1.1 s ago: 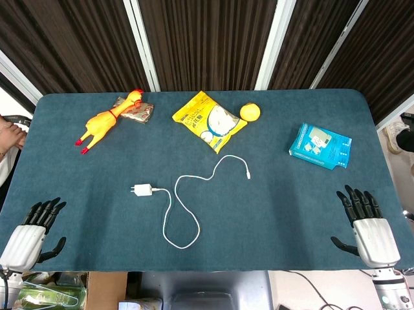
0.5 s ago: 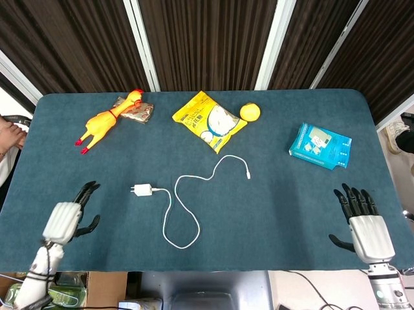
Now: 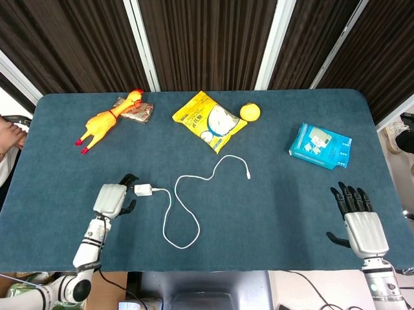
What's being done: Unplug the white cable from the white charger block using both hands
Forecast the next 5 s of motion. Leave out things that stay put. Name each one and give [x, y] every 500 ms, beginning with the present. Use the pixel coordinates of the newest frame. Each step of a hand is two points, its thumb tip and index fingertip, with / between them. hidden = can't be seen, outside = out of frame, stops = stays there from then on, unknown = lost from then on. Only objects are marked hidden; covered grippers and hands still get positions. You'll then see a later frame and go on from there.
white charger block: [142, 190] [142, 190] [144, 190] [151, 192] [159, 195] [161, 197] stops
left robot hand: [135, 200]/[138, 178] [143, 197]/[145, 181] [147, 196]/[148, 183] [154, 197]/[155, 185] [162, 201]/[163, 188] [165, 203]/[166, 190] stops
right robot hand: [327, 233]/[331, 188] [328, 232]/[334, 187] [327, 232]/[331, 187] [304, 222]/[304, 180] [238, 205]/[235, 176] [192, 199]/[191, 182] [180, 200]/[179, 188] [176, 200]/[176, 192] [174, 200]/[175, 193] [175, 199]/[176, 193] [179, 196]/[180, 190]

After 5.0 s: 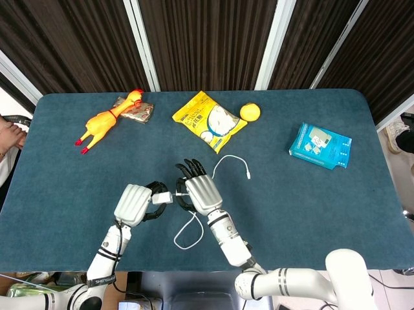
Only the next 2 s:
white charger block: [162, 198] [152, 193] [135, 197] [139, 198] [141, 199]
white cable: [200, 199] [206, 195] [217, 193] stops
left robot hand: [165, 203]/[166, 191] [155, 199]/[156, 186] [138, 202]/[139, 190] [136, 202]/[140, 183] [98, 207]/[100, 182]
right robot hand: [178, 197]/[179, 191] [200, 187]/[200, 181] [239, 185]/[240, 179] [249, 184]/[247, 163] [288, 202]/[286, 165]

